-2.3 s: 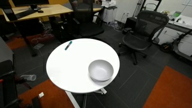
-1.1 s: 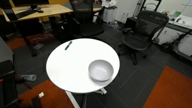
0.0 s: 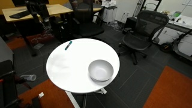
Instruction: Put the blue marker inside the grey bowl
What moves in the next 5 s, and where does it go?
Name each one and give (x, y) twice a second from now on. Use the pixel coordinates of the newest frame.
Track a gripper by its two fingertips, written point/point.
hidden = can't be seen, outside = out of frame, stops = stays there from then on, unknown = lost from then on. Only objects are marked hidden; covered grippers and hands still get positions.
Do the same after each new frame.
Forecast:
blue marker: (68, 46) (68, 46) (68, 46) (68, 46) (68, 46) (68, 46) (68, 46) (68, 46) (69, 46) (70, 45) (74, 40)
gripper: (47, 25)/(38, 22) (60, 30)/(50, 28) (68, 35)/(58, 33) (71, 38)/(62, 36) (72, 40)/(63, 38) (73, 43)/(64, 41) (73, 44)/(64, 43) (73, 45)/(65, 44) (72, 46)/(68, 45) (71, 46)/(69, 46) (75, 42)/(73, 42)

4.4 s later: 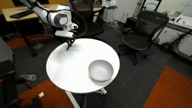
blue marker: (70, 46) (74, 41) (78, 37) (82, 32) (86, 31) (90, 35) (94, 42) (96, 51) (98, 59) (100, 61) (103, 64)
gripper: (71, 46)/(69, 46) (74, 43)/(72, 43) (79, 37)/(78, 37) (84, 32)/(83, 31) (87, 31)/(86, 30) (92, 35)/(91, 34) (97, 43)/(96, 41) (99, 52)/(98, 50) (99, 61)/(98, 59) (100, 66)/(99, 64) (104, 66)/(103, 64)

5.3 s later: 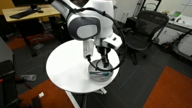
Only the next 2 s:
gripper: (105, 67)/(104, 62) (108, 63)/(105, 53) (104, 43)/(99, 35) (83, 31)/(79, 24) (70, 27)/(66, 21)

